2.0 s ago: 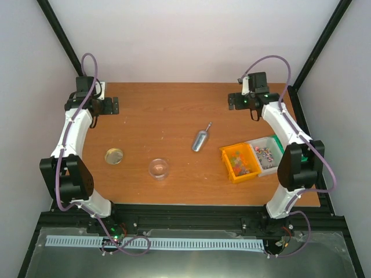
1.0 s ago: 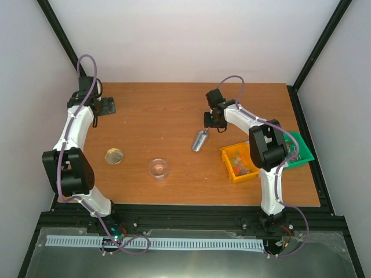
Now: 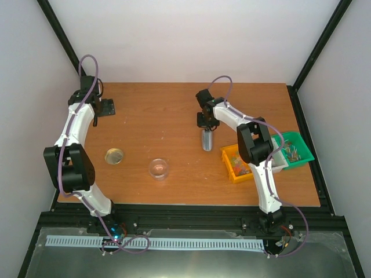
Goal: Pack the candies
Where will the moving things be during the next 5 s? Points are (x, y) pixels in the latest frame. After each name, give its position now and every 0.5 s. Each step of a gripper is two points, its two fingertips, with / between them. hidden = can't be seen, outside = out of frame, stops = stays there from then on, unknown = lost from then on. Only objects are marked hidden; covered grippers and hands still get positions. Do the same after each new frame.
metal scoop: (207, 137) (202, 129) (198, 134) (190, 144) (187, 150) (187, 152) (187, 152) (186, 151) (188, 143) (191, 137) (191, 138)
robot's left gripper: (86, 113)/(109, 110) (110, 98)/(129, 104) (144, 113)/(149, 136) (165, 126)/(163, 139) (167, 135)/(164, 143) (170, 134)/(168, 140) (169, 134)/(168, 137) (168, 137)/(168, 138) (167, 133)/(167, 135) (167, 137)/(166, 139) (166, 142)/(166, 144)
robot's right gripper: (205, 125)/(206, 125) (193, 109)/(194, 109) (187, 119)/(187, 119) (174, 135)/(174, 135) (170, 139)/(170, 140) (169, 142)/(169, 143) (169, 142)/(169, 143) (169, 134)/(170, 141) (197, 102)/(203, 104) (206, 106)/(212, 97) (199, 126)/(200, 118)

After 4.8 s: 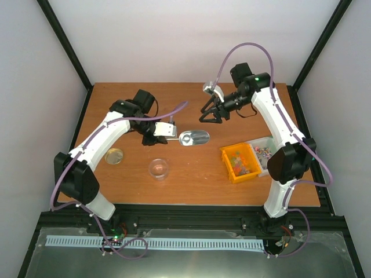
metal scoop: (191, 138) (192, 138) (192, 136) (191, 130) (190, 128) stops
robot's left gripper: (167, 140)/(166, 143) (166, 141)/(166, 143) (166, 134)/(166, 143) (166, 123)/(169, 137) (171, 120)/(173, 129) (174, 125)/(175, 130) stops
robot's right gripper: (201, 120)/(202, 112) (197, 134)/(198, 129) (198, 132)/(198, 132) (198, 125)/(198, 125) (197, 125)/(197, 125) stops

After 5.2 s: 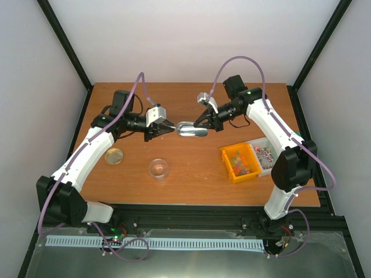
metal scoop: (188, 129) (186, 126) (179, 120) (173, 113) (171, 112) (169, 112) (167, 115) (167, 126) (167, 129) (161, 129) (164, 127)
green, white and orange three-bin candy tray: (267, 156) (267, 156) (267, 156) (267, 156) (267, 155) (260, 150) (237, 136) (211, 136) (199, 139) (195, 141) (194, 141)
robot's left gripper: (174, 126)/(174, 130) (173, 127)/(173, 129) (167, 121)/(168, 122) (163, 116)/(164, 117) (162, 115)/(163, 116) (160, 116)/(161, 117) (158, 118)/(159, 119) (157, 128)/(158, 129) (157, 128)/(158, 129) (152, 125)/(153, 126) (155, 123)/(156, 124)
robot's right gripper: (194, 126)/(194, 126) (197, 128)/(198, 119) (250, 112)/(264, 113) (275, 148)/(289, 158) (273, 161)/(283, 170) (270, 160)/(275, 164) (254, 138)/(257, 140) (223, 126)/(225, 126) (210, 127)/(211, 126) (207, 129)/(209, 128) (204, 128)/(206, 128)

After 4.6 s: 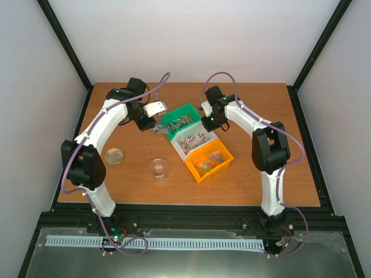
metal scoop: (161, 129) (165, 127) (169, 124) (173, 123) (172, 123) (172, 123) (170, 121) (161, 121) (151, 136) (146, 156) (143, 167)
green, white and orange three-bin candy tray: (195, 141) (194, 141) (193, 141) (193, 140) (195, 139) (197, 138) (198, 139) (199, 140) (201, 143) stops
robot's left gripper: (152, 125)/(153, 126) (156, 124)/(157, 125) (160, 125)/(160, 126) (167, 125)/(167, 125) (168, 126)/(169, 127) (163, 127)/(164, 128) (160, 125)/(160, 125) (155, 126)/(156, 126) (134, 143)/(135, 145) (133, 165)/(133, 166) (129, 170)/(129, 171)

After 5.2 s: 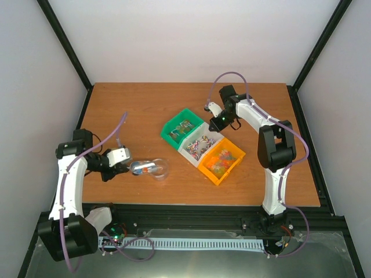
metal scoop: (140, 167) (139, 167) (139, 165) (139, 131) (155, 123) (159, 127) (162, 126) (166, 125) (164, 128) (162, 132) (166, 129)
green, white and orange three-bin candy tray: (201, 145) (200, 144) (199, 144) (199, 143) (196, 143) (192, 144) (191, 144) stops
robot's left gripper: (127, 169)/(128, 170) (127, 167)/(128, 168) (126, 164)/(127, 165) (128, 129)/(128, 130) (147, 121)/(148, 122) (155, 126)/(156, 127) (158, 124)/(159, 125) (164, 123)/(165, 124) (162, 124)/(163, 125) (158, 129)/(159, 130) (164, 128)/(165, 129)
robot's right gripper: (210, 130)/(212, 129) (210, 129)/(211, 128) (210, 129)/(211, 128) (209, 129)/(210, 128) (206, 129)/(208, 128) (203, 130)/(204, 129) (202, 130)/(203, 130) stops

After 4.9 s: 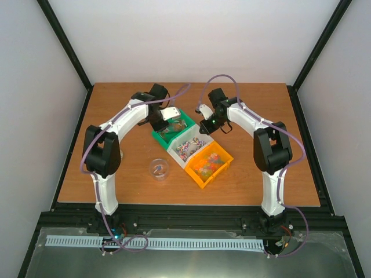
metal scoop: (165, 129) (174, 126) (173, 130) (169, 131) (166, 128) (162, 133) (157, 147) (152, 164) (146, 171) (141, 167) (139, 168)
robot's left gripper: (163, 128)/(164, 129) (169, 129)/(170, 130) (166, 133)/(166, 134) (160, 136)/(160, 137) (155, 133)/(156, 134) (152, 128)/(153, 129) (143, 149)/(144, 150) (139, 169)/(139, 170) (133, 174)/(134, 175) (129, 167)/(129, 168) (126, 167)/(126, 168)

